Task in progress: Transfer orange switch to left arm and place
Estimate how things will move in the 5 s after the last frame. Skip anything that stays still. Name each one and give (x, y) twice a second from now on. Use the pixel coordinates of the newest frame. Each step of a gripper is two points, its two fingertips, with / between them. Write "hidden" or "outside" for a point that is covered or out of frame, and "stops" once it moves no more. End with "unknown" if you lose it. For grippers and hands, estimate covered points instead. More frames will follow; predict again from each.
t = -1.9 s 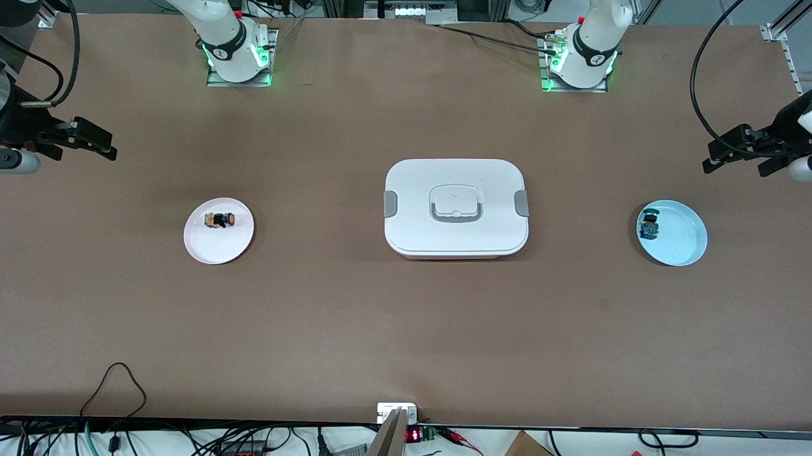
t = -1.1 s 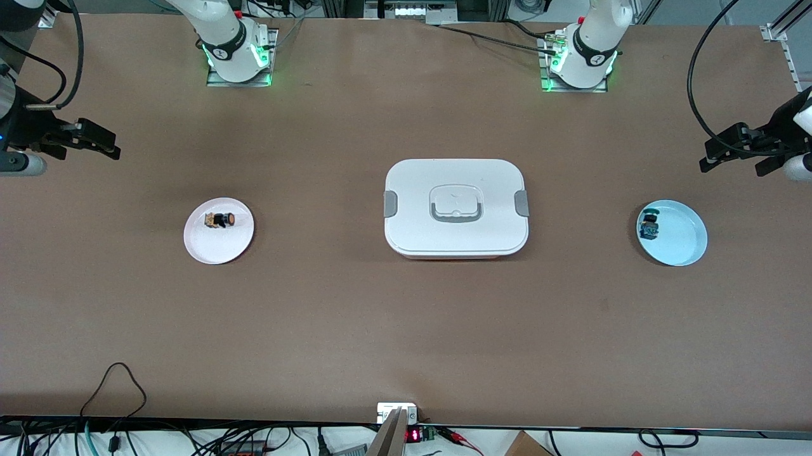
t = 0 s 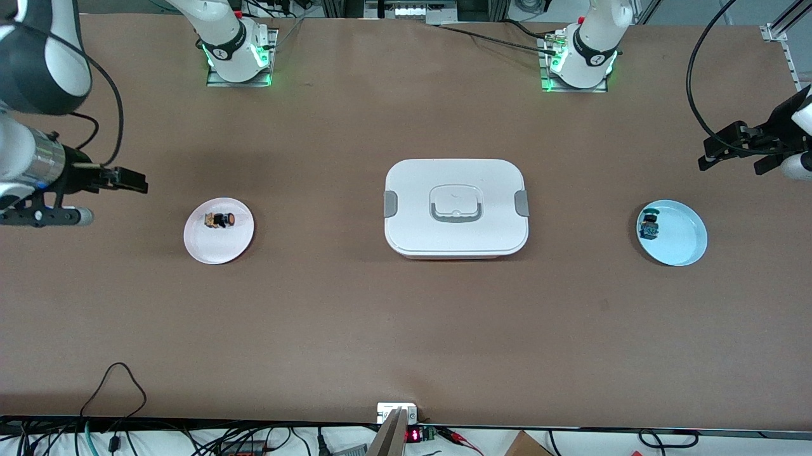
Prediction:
robot's right gripper: (100, 189)/(144, 189) (129, 218)/(169, 219) (155, 223)/(192, 223) (184, 231)/(220, 229) (201, 229)/(235, 227) (187, 231)/(221, 226) (191, 227)/(224, 222) (195, 224)/(227, 220) (197, 224)/(229, 219) (199, 224)/(231, 219) (204, 223)/(236, 219)

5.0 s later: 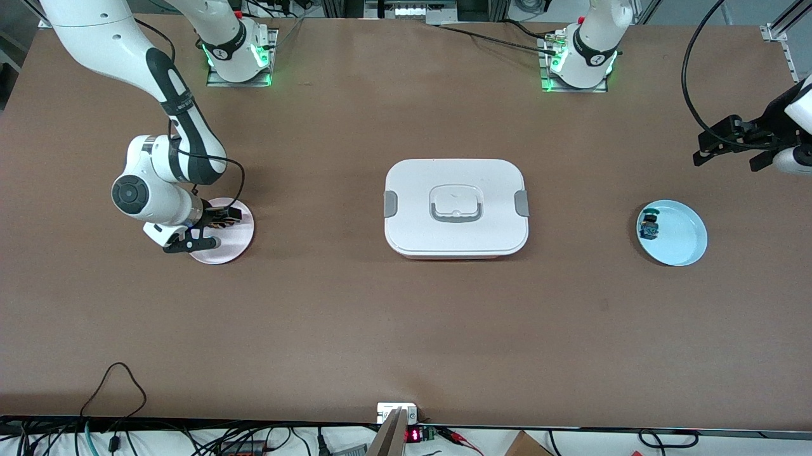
orange and black switch: (219, 219) (219, 219) (219, 219) (219, 219) (219, 219) (216, 223) (213, 228) (210, 232) (236, 234) (269, 228) (301, 210)
robot's left gripper: (696, 161)/(748, 167) (696, 161)/(748, 167) (696, 161)/(748, 167) (696, 161)/(748, 166) (700, 162)/(751, 167) (711, 168)/(763, 170) (719, 167)/(773, 169) stops
robot's right gripper: (204, 223)/(235, 219) (206, 222)/(237, 219) (206, 222)/(237, 219) (209, 222)/(236, 219) (211, 222)/(234, 220) (210, 223)/(234, 220) (206, 230)/(230, 227) (197, 238)/(223, 234) (212, 251)/(240, 243) (254, 244)/(282, 230) (282, 235)/(305, 210)

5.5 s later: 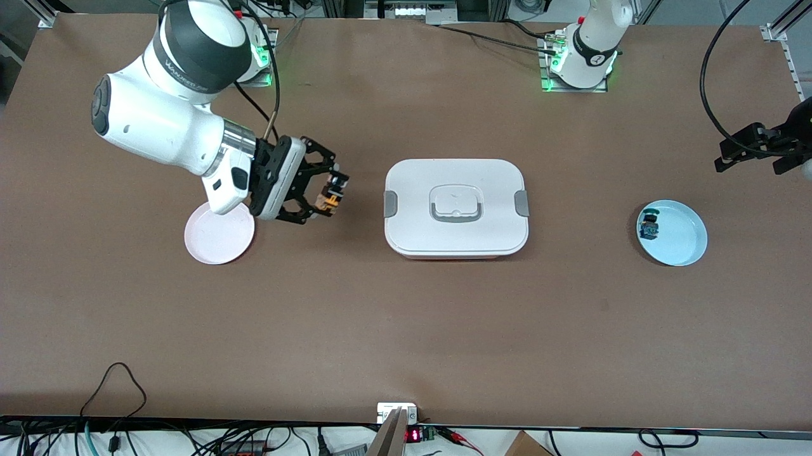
orange and black switch: (332, 193) (367, 174) (401, 155) (435, 137) (453, 141) (467, 142) (478, 142) (479, 145) stops
robot's left gripper: (718, 167)/(772, 170) (707, 151)/(759, 158) (668, 122)/(701, 134) (624, 115)/(637, 126) (592, 149)/(593, 155) (538, 161)/(539, 164) (483, 143)/(490, 149) (483, 142)/(490, 148) (480, 152)/(486, 155) (476, 154)/(479, 156) (476, 154)/(479, 157)
robot's right gripper: (328, 214)/(343, 181) (369, 195)/(377, 157) (408, 174)/(411, 133) (444, 158)/(444, 115) (461, 164)/(461, 121) (485, 161)/(484, 119) (491, 165)/(490, 123) (492, 168)/(491, 126) stops

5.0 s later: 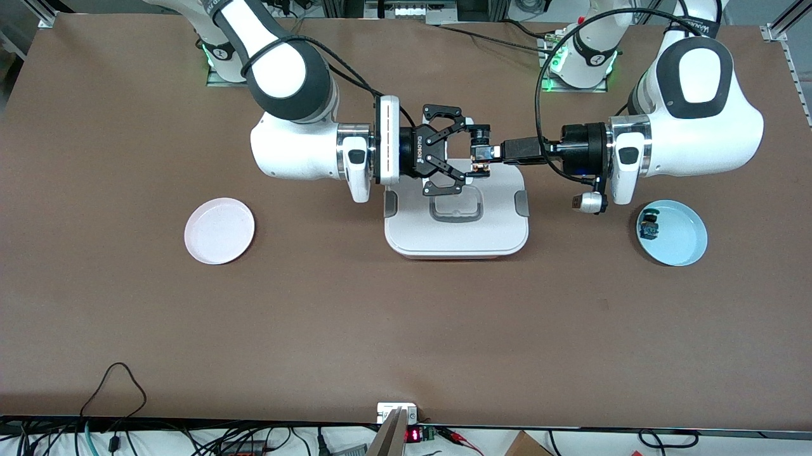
orange and black switch: (481, 149) (483, 151) (517, 150) (577, 147) (633, 155) (692, 180) (703, 208) (699, 221) (694, 225) (689, 228) (683, 230)
robot's left gripper: (476, 154)/(479, 157) (478, 156)/(480, 158) (512, 154)/(514, 156) (570, 149)/(577, 152) (626, 159)/(640, 159) (687, 183)/(706, 182) (694, 215)/(712, 215) (691, 223)/(708, 223) (685, 230)/(701, 231) (682, 232)/(697, 233) (677, 234)/(692, 234)
robot's right gripper: (490, 172)/(490, 131) (488, 177)/(489, 122) (486, 180)/(487, 124) (461, 205)/(465, 149) (426, 231)/(433, 176) (371, 233)/(371, 179) (306, 234)/(306, 183) (271, 229)/(276, 185) (244, 224)/(261, 197) (202, 208)/(234, 198) (146, 179)/(190, 174)

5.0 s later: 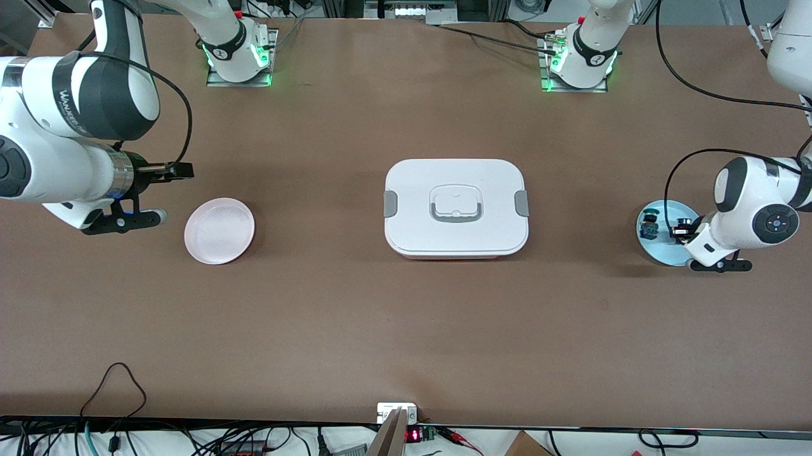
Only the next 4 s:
robot's left gripper: (676, 234)/(692, 234) (672, 235)/(688, 235) (670, 240)/(704, 239) (696, 242)/(741, 238) (691, 232)/(738, 229) (670, 209)/(717, 207) (698, 178)/(747, 176) (695, 169)/(742, 167) (695, 169)/(743, 168)
robot's right gripper: (142, 179)/(186, 174) (90, 175)/(138, 177) (79, 172)/(128, 175) (85, 174)/(132, 175) (77, 175)/(126, 174) (69, 175)/(119, 175) stops

